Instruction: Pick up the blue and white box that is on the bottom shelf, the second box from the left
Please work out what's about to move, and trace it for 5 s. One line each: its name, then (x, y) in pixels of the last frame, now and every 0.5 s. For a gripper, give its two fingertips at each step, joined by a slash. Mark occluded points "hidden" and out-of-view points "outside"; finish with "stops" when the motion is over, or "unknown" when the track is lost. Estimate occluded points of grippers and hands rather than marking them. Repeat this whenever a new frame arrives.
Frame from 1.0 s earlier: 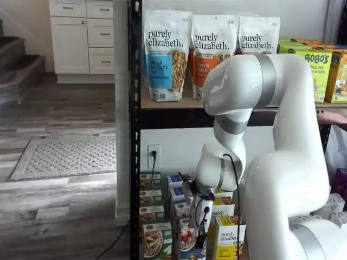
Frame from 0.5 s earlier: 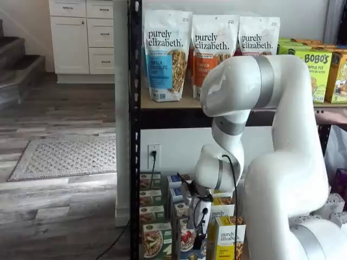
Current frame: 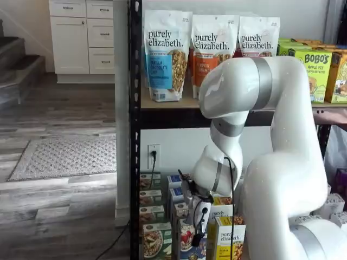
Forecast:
gripper: (195, 245)/(192, 237) (194, 242)/(191, 234) (194, 239)/(191, 231) (194, 236)/(190, 228) (192, 236)/(189, 228) (192, 236)/(188, 228) (191, 235)/(188, 227) (191, 235)/(188, 227) (191, 234)/(188, 226) (192, 237)/(189, 229) (192, 239)/(190, 230)

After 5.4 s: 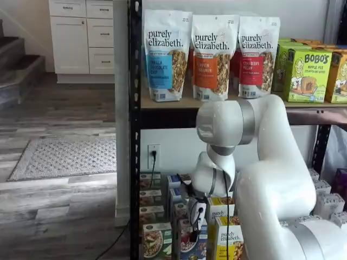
blue and white cereal box: (192, 243) (193, 243) (194, 244) (194, 244) (194, 245) (194, 245) (195, 247) (198, 250) (201, 250) (204, 248) (208, 247)
gripper: (192, 242)/(190, 232) (192, 242)/(191, 232) (192, 242)/(191, 233) (192, 242)/(191, 233) (191, 242)/(191, 234) (191, 242)/(191, 234) (192, 244)/(192, 236) (195, 247)/(195, 239) (198, 248)/(198, 240) (201, 247)/(201, 238) (205, 245)/(205, 237)

